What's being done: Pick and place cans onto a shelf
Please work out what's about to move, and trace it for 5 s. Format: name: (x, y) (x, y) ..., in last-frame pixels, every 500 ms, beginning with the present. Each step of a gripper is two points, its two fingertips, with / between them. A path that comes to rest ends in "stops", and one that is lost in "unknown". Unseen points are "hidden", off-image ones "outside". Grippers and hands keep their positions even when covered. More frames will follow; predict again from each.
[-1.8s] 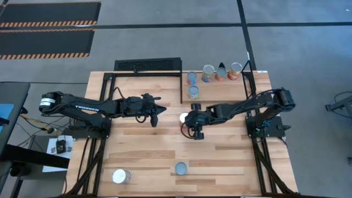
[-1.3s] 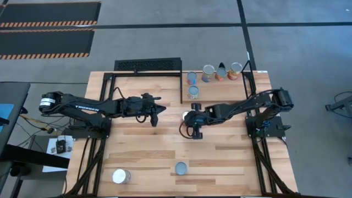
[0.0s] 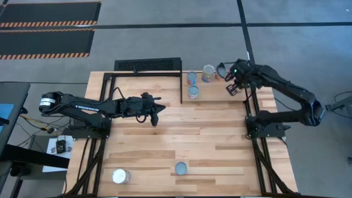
robot's left gripper: (165, 107)/(165, 107) (165, 106)/(165, 106) (165, 105)/(165, 105) (165, 106)/(165, 106) (166, 109)/(166, 109) (161, 113)/(161, 113) (159, 112)/(159, 112) (155, 117)/(155, 117) (148, 128)/(148, 128) (145, 132)/(145, 132) (145, 132)/(145, 132)
robot's right gripper: (236, 83)/(236, 83) (236, 83)/(237, 83) (235, 84)/(235, 83) (234, 84)/(236, 83) (233, 82)/(235, 81) (211, 115)/(211, 115) (188, 157)/(190, 156) (181, 168)/(182, 165) (184, 169)/(184, 167) (179, 180)/(181, 173) (179, 175)/(181, 168)

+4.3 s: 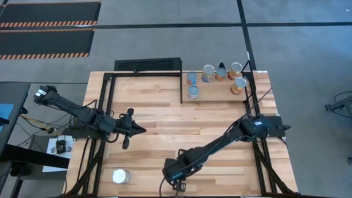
robot's left gripper: (146, 131)/(146, 131) (145, 133)/(145, 133) (145, 132)/(145, 132) (144, 128)/(144, 128) (143, 121)/(143, 121) (144, 120)/(144, 120) (145, 119)/(145, 119) (145, 118)/(145, 118) (145, 118)/(145, 118) (144, 120)/(144, 120) (144, 128)/(144, 128)
robot's right gripper: (178, 177)/(179, 173) (179, 175)/(181, 167) (181, 172)/(183, 166) (187, 153)/(187, 152) (185, 125)/(185, 125) (215, 99)/(215, 99) (222, 91)/(222, 91) (222, 89)/(222, 89) (219, 91)/(220, 89) (214, 90)/(216, 88) (196, 103)/(196, 103)

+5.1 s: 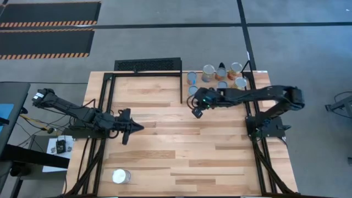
robot's left gripper: (144, 128)/(144, 128) (144, 123)/(144, 123) (144, 124)/(144, 124) (143, 124)/(143, 124) (143, 123)/(143, 123) (142, 127)/(142, 127) (135, 146)/(135, 146) (122, 156)/(121, 161) (122, 165)/(121, 170) (123, 167)/(122, 172) (123, 169)/(123, 169)
robot's right gripper: (195, 103)/(195, 103) (196, 95)/(196, 94) (193, 101)/(193, 100) (191, 98)/(192, 98) (192, 94)/(192, 94) (187, 109)/(187, 109) (190, 122)/(190, 122) (193, 122)/(193, 122) stops

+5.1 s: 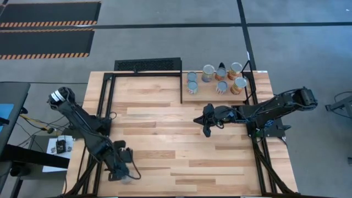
large pale-labelled can: (124, 176) (143, 155) (169, 130) (178, 128) (183, 127) (183, 126) (185, 124) stops
robot's left gripper: (125, 166)/(125, 166) (139, 149)/(139, 149) (162, 124)/(162, 124) (175, 119)/(175, 119) (178, 120)/(178, 120) (179, 119)/(179, 119) (181, 117)/(182, 118) (181, 112)/(182, 115) (173, 113)/(173, 113) (157, 112)/(157, 112) (150, 111)/(150, 111)

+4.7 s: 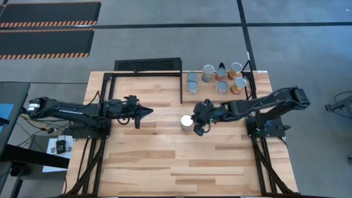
large pale-labelled can: (186, 123) (186, 123) (186, 123) hidden hidden hidden (204, 93) (206, 90) (207, 87) stops
robot's left gripper: (153, 111)/(153, 111) (148, 110)/(148, 110) (141, 110)/(141, 110) (138, 110)/(138, 110) (136, 109)/(136, 109) stops
robot's right gripper: (190, 119)/(191, 117) (187, 124)/(190, 118) (184, 129)/(187, 122) (185, 131)/(187, 125) (186, 127)/(186, 126) (188, 119)/(188, 119) (203, 95)/(203, 95) (206, 85)/(206, 85) (205, 88)/(206, 87) (202, 88)/(205, 84) (199, 85)/(200, 85)

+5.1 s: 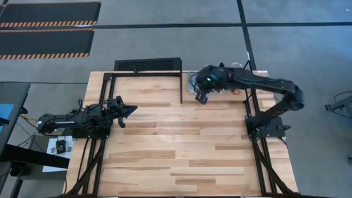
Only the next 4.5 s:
robot's right gripper: (197, 86)/(198, 85) (200, 99)/(200, 99) (216, 97)/(216, 97) (228, 98)/(228, 98) (222, 102)/(222, 102) stops

